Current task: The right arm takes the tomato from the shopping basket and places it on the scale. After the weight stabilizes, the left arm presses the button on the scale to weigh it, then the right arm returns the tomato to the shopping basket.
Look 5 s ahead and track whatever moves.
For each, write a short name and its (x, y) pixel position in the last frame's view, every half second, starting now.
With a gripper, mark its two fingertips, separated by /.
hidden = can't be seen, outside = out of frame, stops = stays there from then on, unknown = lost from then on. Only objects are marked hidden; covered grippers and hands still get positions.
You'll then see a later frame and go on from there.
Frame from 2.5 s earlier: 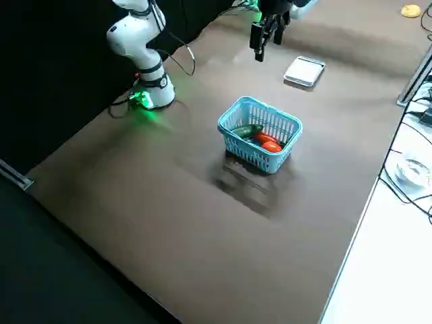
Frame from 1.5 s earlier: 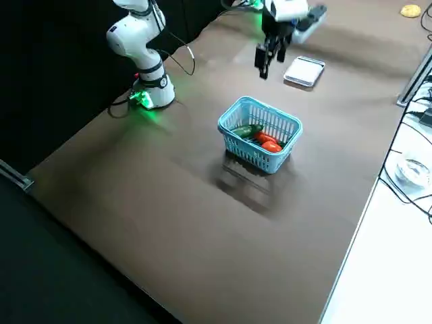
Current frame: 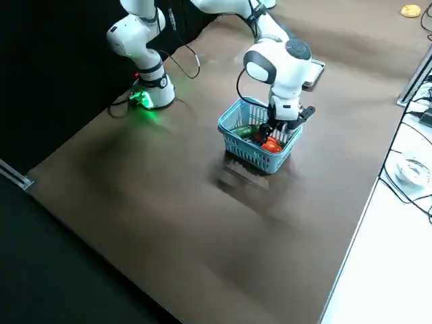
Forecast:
red tomato: (271, 149) (271, 149) (272, 149) (273, 150) (274, 146) (276, 140) (286, 117) (300, 85) (310, 62) (308, 64) (306, 66)
left black two-finger gripper: (263, 142)/(279, 127) (264, 148)/(280, 135) (266, 151)/(279, 140) (267, 152)/(278, 143) (267, 147)/(279, 138) (267, 141)/(280, 132) (278, 118)/(290, 109) (293, 87)/(304, 78) (304, 65)/(313, 57) (302, 68)/(312, 59) (301, 71)/(311, 61)

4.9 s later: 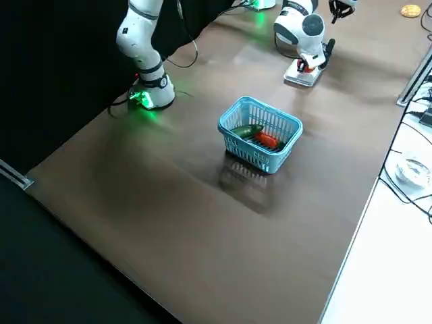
left black two-finger gripper: (301, 70)/(311, 61) (300, 73)/(312, 61) (300, 75)/(313, 61) (305, 72)/(315, 56) (309, 69)/(316, 52) (307, 64)/(313, 46) (290, 57)/(301, 40) (274, 50)/(289, 33) (265, 49)/(282, 31) stops
right black two-finger gripper: (332, 23)/(333, 23) (323, 36)/(325, 36) (315, 47)/(318, 47) (313, 52)/(315, 52) (310, 56)/(312, 56) (308, 60)/(310, 60) (307, 60)/(309, 60) (306, 61)/(308, 61) (306, 61)/(308, 61) (310, 58)/(312, 58) (322, 46)/(324, 46)

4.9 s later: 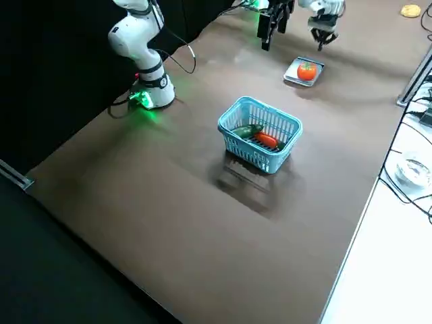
left black two-finger gripper: (265, 49)/(281, 32) (282, 47)/(294, 29) (289, 59)/(300, 42) (295, 72)/(305, 56) (300, 81)/(309, 67) stops
right black two-finger gripper: (319, 51)/(321, 51) (346, 18)/(348, 18) outside outside outside outside outside outside outside outside outside

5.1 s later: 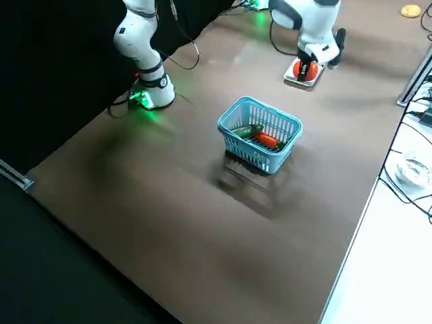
red tomato: (305, 70) (288, 96) (279, 110) (272, 121) (266, 132) (264, 134) (264, 134) (264, 135) (264, 140) stops
left black two-finger gripper: (301, 80)/(308, 66) (282, 101)/(292, 89) (273, 113)/(284, 102) (266, 123)/(277, 114) (258, 132)/(271, 125) (257, 134)/(270, 127) (257, 134)/(270, 127) (257, 134)/(270, 127) (257, 135)/(271, 126) (262, 123)/(276, 111) (270, 103)/(284, 88)

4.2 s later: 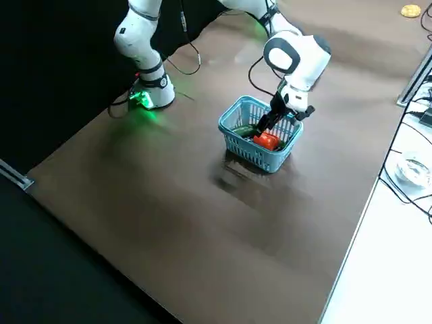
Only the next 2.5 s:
left black two-finger gripper: (257, 135)/(271, 126) (265, 115)/(279, 102) (270, 95)/(284, 79) (255, 76)/(271, 60) (259, 59)/(275, 43) (256, 59)/(272, 42)

